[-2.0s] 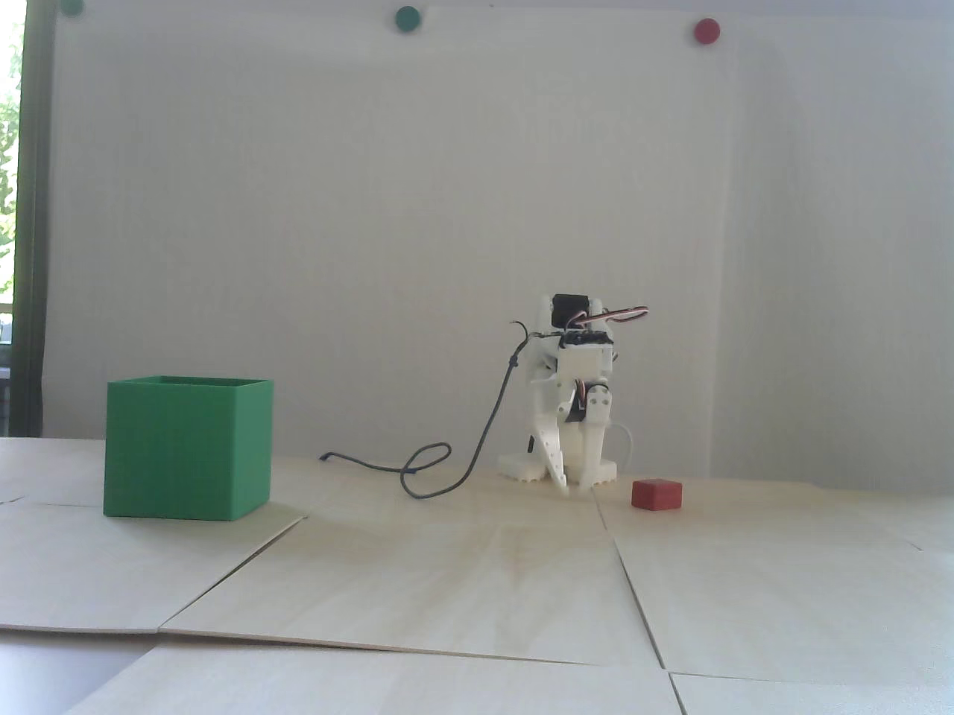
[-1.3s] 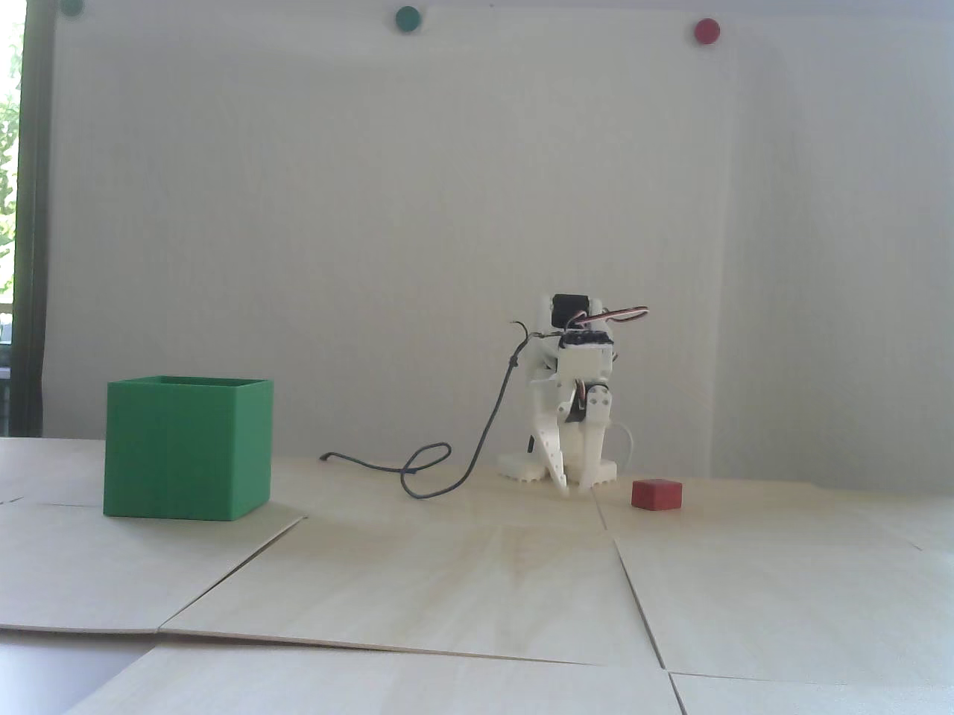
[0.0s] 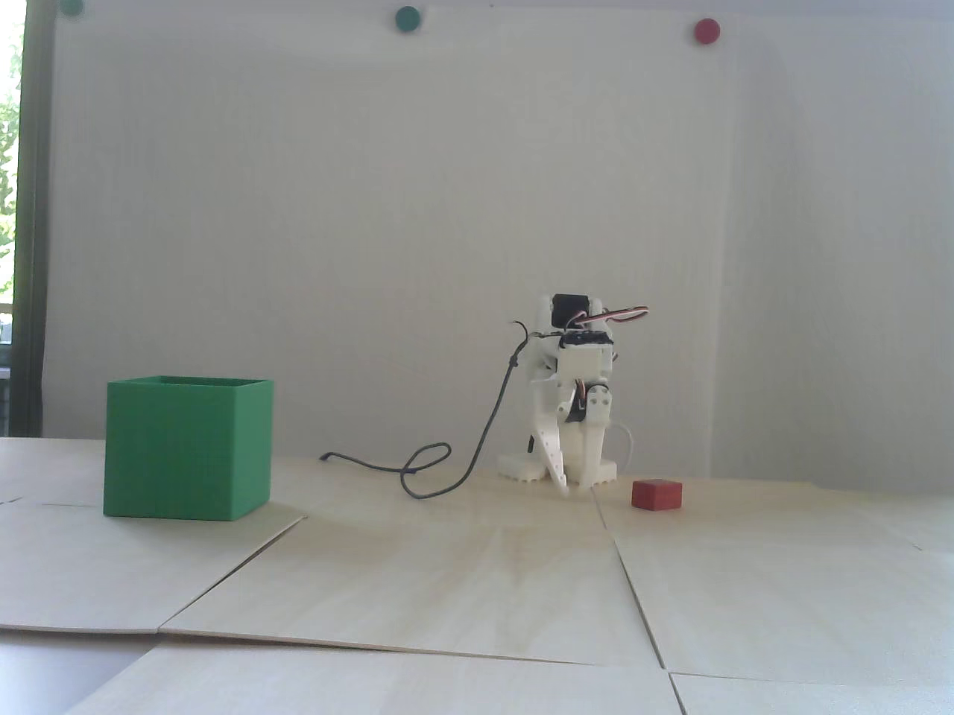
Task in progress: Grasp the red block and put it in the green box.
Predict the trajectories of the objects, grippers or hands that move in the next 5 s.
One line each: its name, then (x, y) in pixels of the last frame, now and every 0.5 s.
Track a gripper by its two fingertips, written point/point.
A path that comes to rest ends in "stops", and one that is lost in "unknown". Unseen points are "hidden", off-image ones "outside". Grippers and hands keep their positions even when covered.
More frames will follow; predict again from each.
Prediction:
gripper: (561, 485)/(561, 485) (569, 484)/(570, 484) (586, 401)/(587, 401) (586, 414)/(586, 414) (624, 413)/(624, 413) (658, 418)/(659, 418) (675, 450)/(675, 450) (670, 469)/(670, 469) (672, 475)/(672, 475) (654, 479)/(677, 479) (653, 481)/(694, 481)

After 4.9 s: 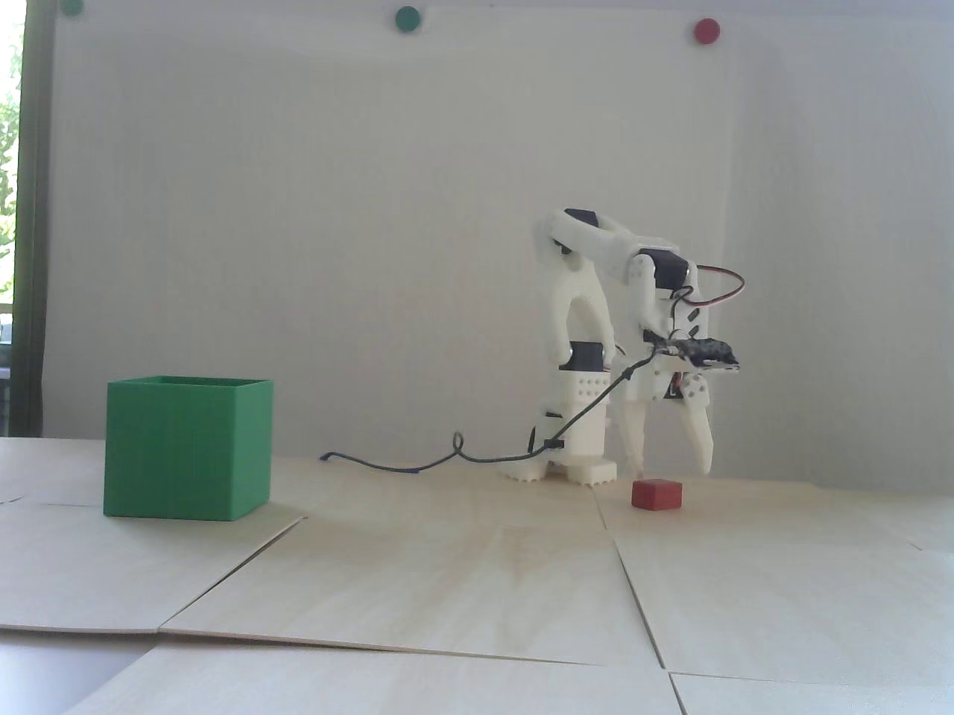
red block: (656, 495) (656, 495) (656, 495) (656, 495) (656, 495) (656, 495) (661, 496) (666, 497) (664, 497) (660, 497) (635, 474)
gripper: (653, 481)/(692, 481) (634, 479)/(686, 480) (630, 484)/(684, 487) (650, 491)/(701, 493) (657, 496)/(705, 496) (665, 495)/(710, 494) (654, 478)/(710, 478) (642, 495)/(698, 495) (636, 517)/(687, 518) (636, 518)/(658, 519) (617, 489)/(641, 490)

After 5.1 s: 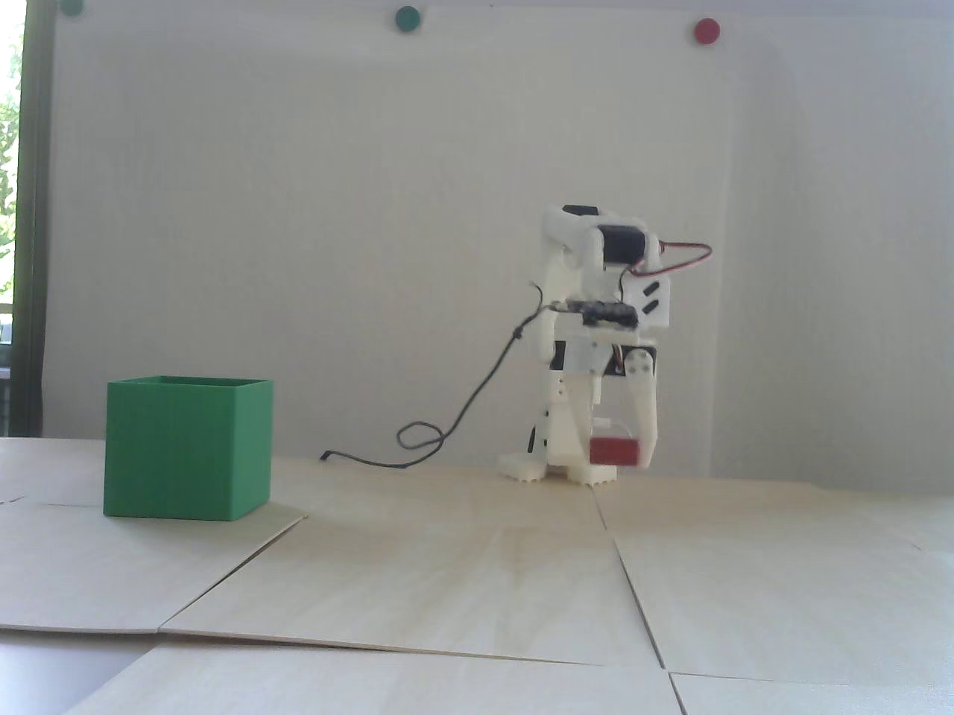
red block: (614, 451) (475, 258) (255, 250) hidden hidden hidden hidden hidden hidden hidden hidden
gripper: (608, 463)/(631, 464) (463, 278)/(479, 271) (242, 264)/(248, 255) (162, 270)/(166, 259) (169, 270)/(176, 255) (190, 272)/(191, 270) (416, 218)/(416, 218) (578, 304)/(579, 304) (583, 381)/(584, 381) (574, 467)/(575, 467) (568, 482)/(569, 482)

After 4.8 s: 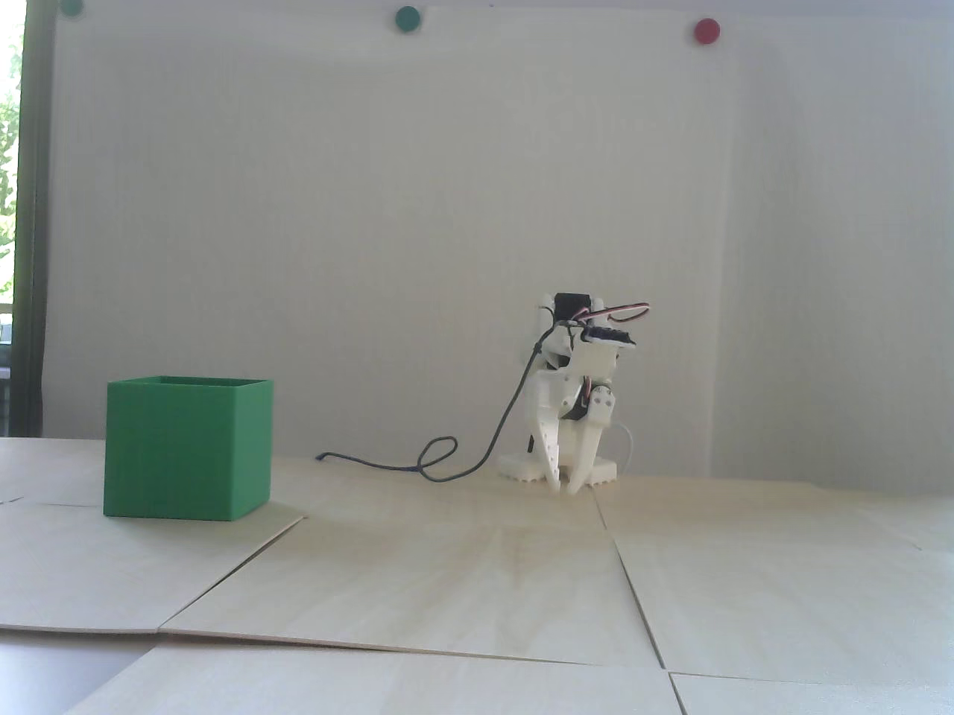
gripper: (568, 482)/(569, 482) (586, 482)/(586, 482) (584, 483)/(585, 483) (586, 484)/(586, 484) (572, 484)/(572, 484) (571, 484)/(571, 484) (571, 483)/(571, 483) (570, 483)/(570, 483) (570, 483)/(570, 483) (550, 482)/(551, 482) (539, 481)/(540, 481)

